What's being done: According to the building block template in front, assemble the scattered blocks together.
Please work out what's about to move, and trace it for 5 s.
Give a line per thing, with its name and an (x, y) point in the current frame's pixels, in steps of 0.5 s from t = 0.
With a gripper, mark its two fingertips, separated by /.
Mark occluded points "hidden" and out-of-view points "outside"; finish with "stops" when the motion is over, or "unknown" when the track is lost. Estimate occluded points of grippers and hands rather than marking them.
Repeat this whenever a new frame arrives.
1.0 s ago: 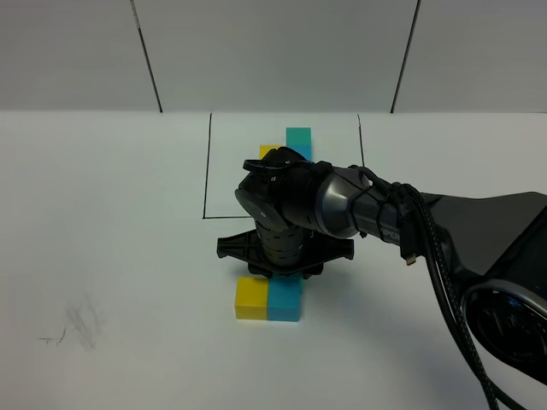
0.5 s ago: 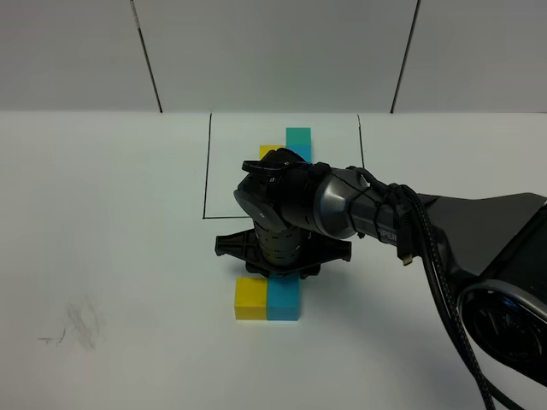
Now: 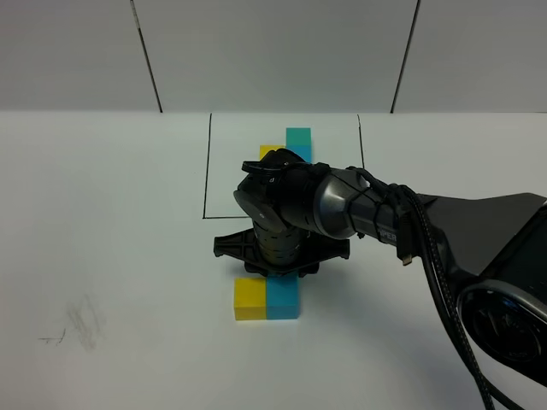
black robot gripper: (263, 272)/(301, 272) (263, 272)/(301, 272) (263, 272)/(301, 271) (263, 273)/(301, 271) (264, 273)/(302, 272) (263, 276)/(307, 274) (248, 264)/(321, 256) outside outside outside outside

